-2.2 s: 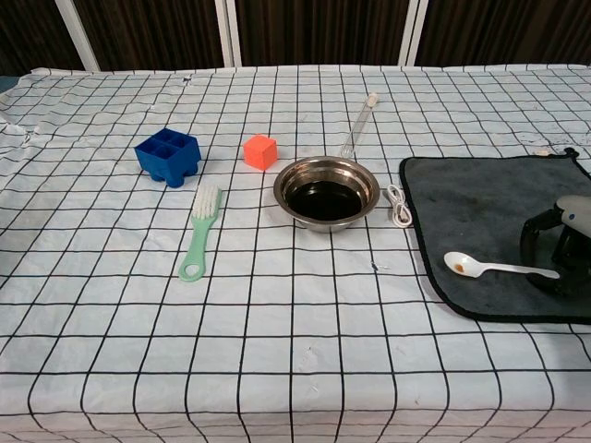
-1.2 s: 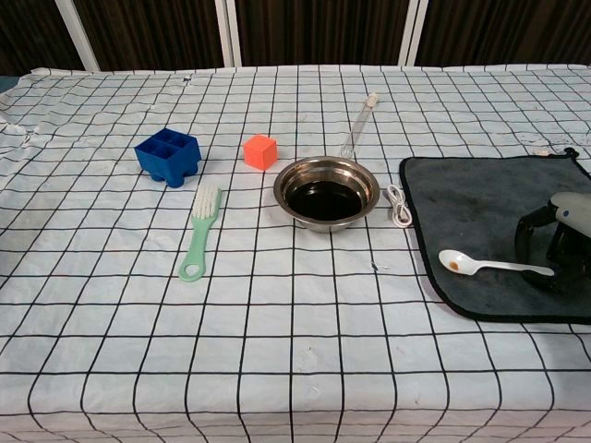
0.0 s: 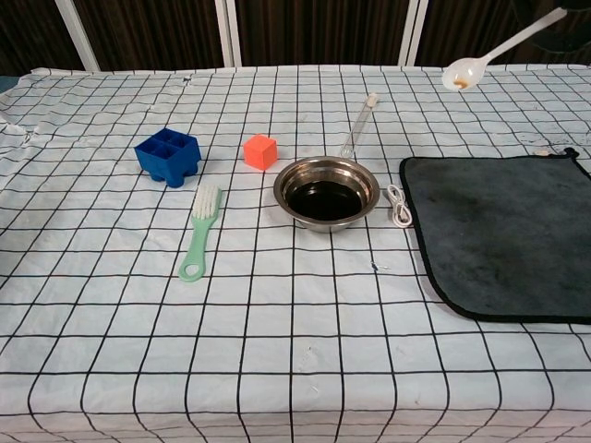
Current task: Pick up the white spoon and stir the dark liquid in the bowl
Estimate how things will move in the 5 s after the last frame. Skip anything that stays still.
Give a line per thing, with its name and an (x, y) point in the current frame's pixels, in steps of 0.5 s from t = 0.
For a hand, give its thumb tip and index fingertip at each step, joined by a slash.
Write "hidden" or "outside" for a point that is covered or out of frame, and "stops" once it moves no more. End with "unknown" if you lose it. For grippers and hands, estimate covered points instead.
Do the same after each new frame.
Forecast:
white plastic spoon: (489, 57) (439, 56) (388, 77) (348, 147) (345, 170) (340, 189) (326, 190) (321, 183) (336, 171) (349, 179) (336, 194)
silver robot hand: (535, 38)/(527, 22) (481, 29)/(473, 12) (425, 42)/(416, 27) (377, 107)/(362, 96) (370, 133)/(356, 121) (363, 154)/(349, 142) (349, 157)/(336, 145) (345, 150)/(332, 138) (362, 138)/(348, 125) (377, 144)/(363, 132) (365, 162)/(350, 148)

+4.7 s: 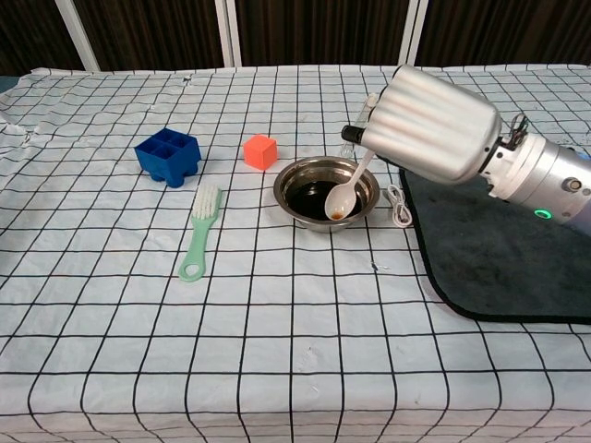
white plastic spoon: (347, 189) (329, 197) (308, 197) (320, 181) (331, 179) (328, 194) (314, 203) (309, 196) (320, 184) (330, 189) (329, 201)
steel bowl of dark liquid: (326, 194) (326, 194) (321, 198) (321, 198) (321, 198) (321, 198) (319, 201) stops
silver robot hand: (377, 153)/(363, 141) (356, 167)/(342, 153) (333, 165)/(319, 151) (347, 152)/(333, 138) (358, 149)/(344, 136) (357, 163)/(342, 150) (344, 174)/(329, 160) (338, 169)/(323, 154) (349, 158)/(334, 143) (360, 162)/(344, 147) (360, 174)/(344, 159)

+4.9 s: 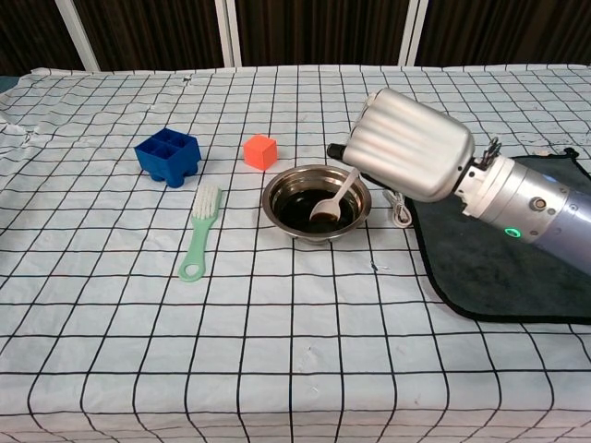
white plastic spoon: (332, 200) (317, 203) (305, 204) (308, 194) (326, 185) (333, 198) (319, 207) (311, 206) (322, 205) (327, 204) (327, 203)
silver robot hand: (363, 174)/(347, 159) (347, 175)/(332, 160) (334, 174)/(319, 158) (337, 163)/(321, 147) (355, 156)/(339, 141) (363, 168)/(348, 153) (350, 178)/(334, 162) (342, 179)/(325, 164) (354, 170)/(319, 143) (408, 123)/(366, 74) outside

